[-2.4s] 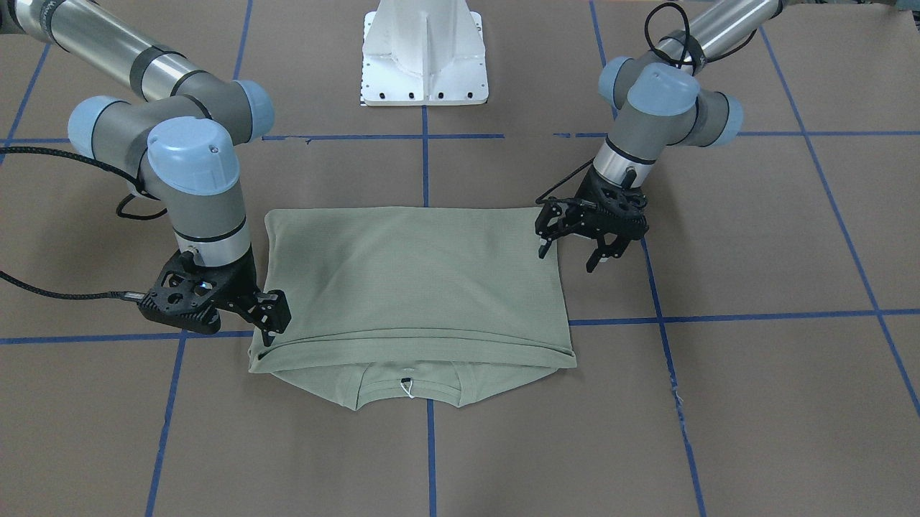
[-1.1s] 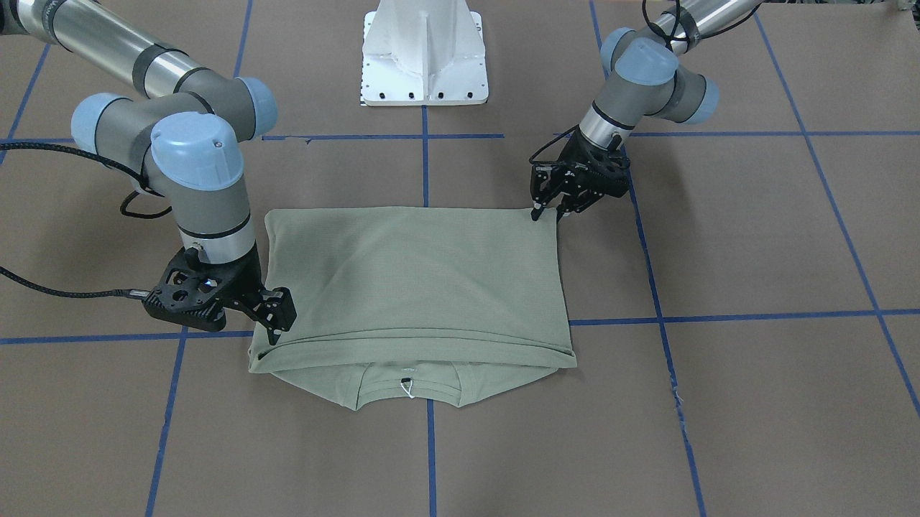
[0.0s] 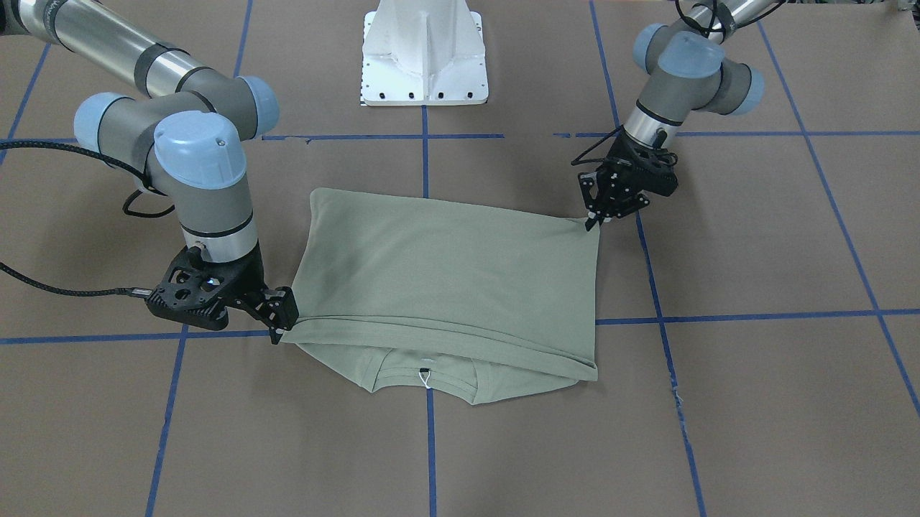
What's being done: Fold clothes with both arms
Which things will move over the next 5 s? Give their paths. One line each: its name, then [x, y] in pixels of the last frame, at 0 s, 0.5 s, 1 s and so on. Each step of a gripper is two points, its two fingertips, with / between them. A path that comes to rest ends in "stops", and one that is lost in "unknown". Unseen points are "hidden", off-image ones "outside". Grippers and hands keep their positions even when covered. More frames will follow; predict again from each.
sage green T-shirt: [448, 292] [472, 320] [496, 349] [510, 366] [510, 366] [510, 366] [510, 366] [510, 366] [510, 366] [510, 366] [503, 362]
robot's left gripper: [608, 252]/[606, 251] [649, 389]/[646, 389] [673, 456]/[668, 455] [666, 427]/[620, 410] [674, 411]/[615, 388] stops
robot's right gripper: [275, 341]/[218, 327] [281, 339]/[224, 325] [300, 328]/[244, 315] [360, 321]/[312, 303] [394, 333]/[354, 317] [398, 325]/[365, 312] [394, 323]/[368, 313] [393, 323]/[369, 314] [394, 322]/[369, 314] [393, 318]/[375, 313] [383, 314]/[382, 313]

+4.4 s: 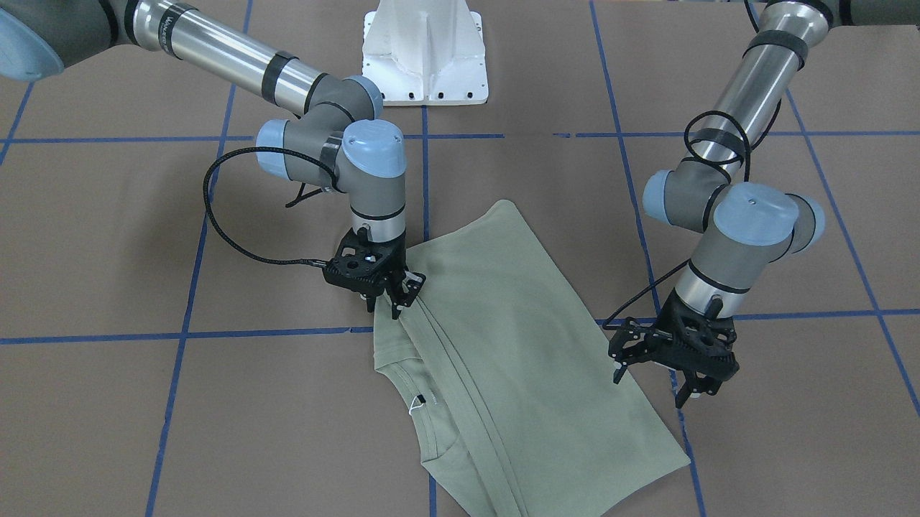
sage green T-shirt: [510, 366] [504, 363] [497, 359] [465, 330] [432, 300] stops
robot's left gripper: [675, 404]/[618, 382] [675, 404]/[618, 381] [674, 404]/[618, 381] [671, 403]/[614, 380] [665, 400]/[608, 377] [659, 397]/[603, 375] [655, 395]/[601, 373] [650, 392]/[596, 370] [645, 390]/[591, 368] stops
robot's right gripper: [394, 318]/[374, 312] [384, 315]/[382, 315] [372, 291]/[370, 290] [354, 215]/[352, 215] [348, 190]/[344, 190] [370, 183]/[336, 181] [385, 179]/[339, 181] [383, 184]/[354, 187] [373, 185]/[361, 187] [361, 187]/[360, 188] [324, 182]/[323, 182]

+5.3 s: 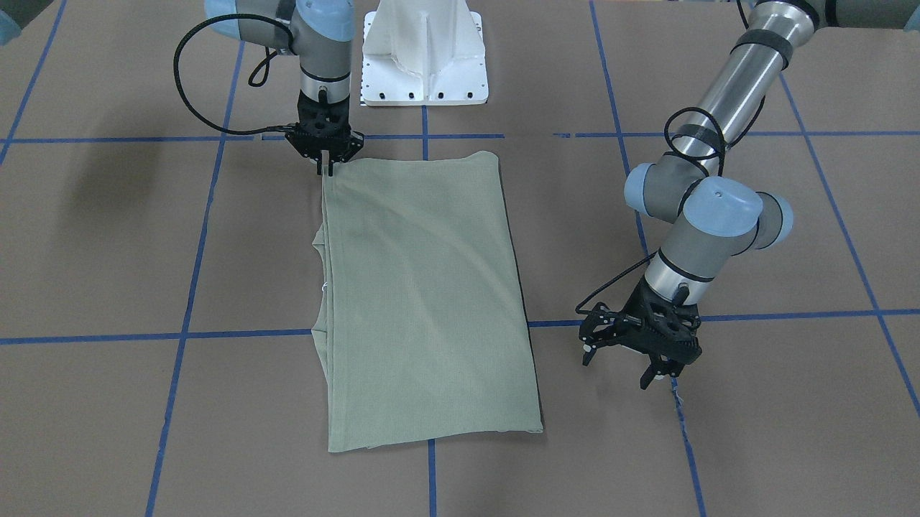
robot's left gripper: [640, 386]/[587, 364] [623, 374]/[571, 353] [578, 285]/[533, 266] [543, 199]/[503, 186] [509, 170]/[482, 168] [499, 162]/[475, 161] [494, 159]/[472, 159] [489, 160]/[476, 160] [481, 159]/[480, 159] stops
robot's right gripper: [328, 175]/[323, 175] [360, 176]/[319, 173] [349, 170]/[305, 172] [335, 171]/[295, 171] [334, 173]/[294, 172] [334, 173]/[295, 172] [335, 173]/[295, 172] [336, 174]/[296, 173] [341, 178]/[305, 172] [363, 186]/[330, 173] [373, 180]/[340, 168]

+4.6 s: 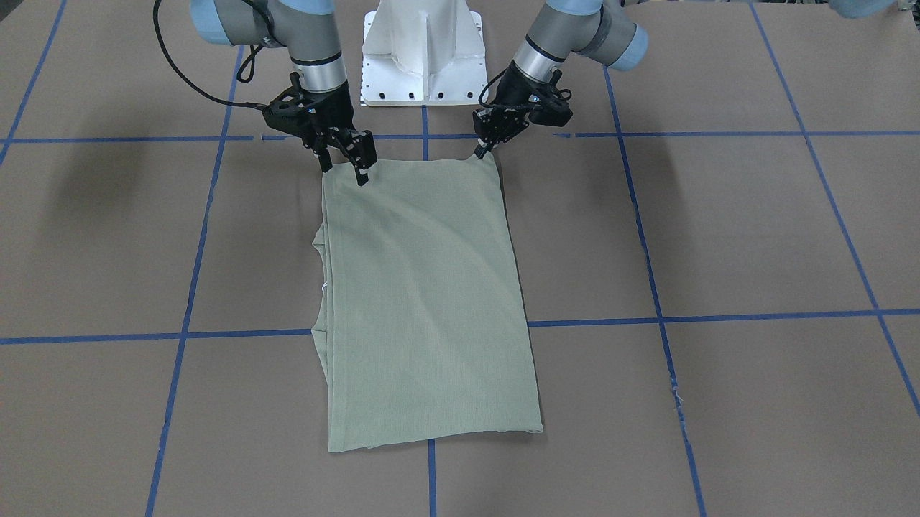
sage green T-shirt: [424, 299] [424, 299] [424, 299] [424, 299] [424, 299] [423, 263] [422, 213] [421, 193] [422, 216] [422, 239] [423, 251]
robot's left gripper: [480, 158]/[479, 158] [479, 158]/[478, 158] [479, 158]/[478, 158] [479, 158]/[478, 158] [479, 158]/[478, 158] [476, 141]/[475, 141] [482, 48]/[481, 47] [476, 69]/[475, 69] [487, 177]/[486, 176] [498, 242]/[496, 242] [508, 267]/[506, 267]
robot's right gripper: [365, 186]/[332, 173] [374, 180]/[340, 168] [376, 181]/[346, 170] [372, 183]/[351, 176] [367, 180]/[363, 179] [367, 162]/[364, 161] [356, 85]/[353, 84] [355, 101]/[352, 100] [362, 185]/[359, 184] [370, 239]/[367, 237] [378, 271]/[375, 270]

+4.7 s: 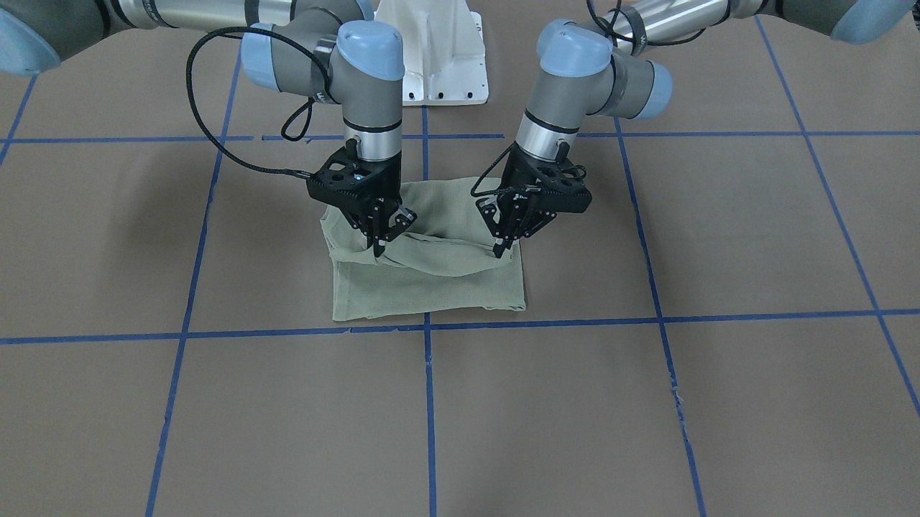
robot's left gripper: [500, 257]/[499, 256] [513, 273]/[512, 273] [522, 275]/[502, 272] [533, 267]/[482, 256] [531, 266]/[481, 254] [531, 266]/[481, 253] [530, 265]/[480, 252] [530, 268]/[480, 257] [529, 282]/[480, 274] [546, 313]/[496, 308] [619, 364]/[563, 358]
robot's right gripper: [377, 256]/[374, 254] [376, 275]/[373, 274] [382, 285]/[358, 277] [418, 260]/[368, 247] [414, 245]/[366, 234] [391, 275]/[341, 263] [338, 342]/[284, 327] [332, 363]/[273, 351] [342, 354]/[282, 345] stops

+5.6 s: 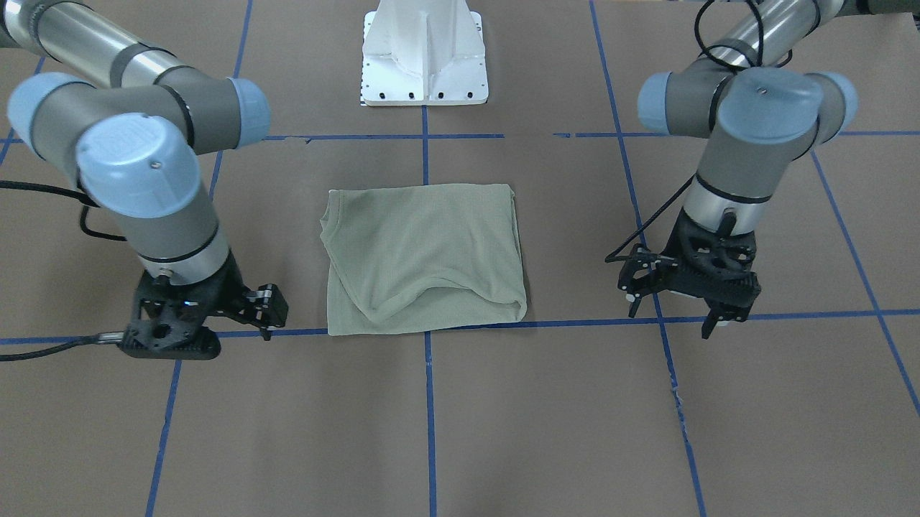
robot's left gripper: [698, 337]/[632, 318] outside/[837, 249] outside outside outside outside outside stops
robot's right gripper: [269, 336]/[200, 334] [2, 283]/outside outside outside stops

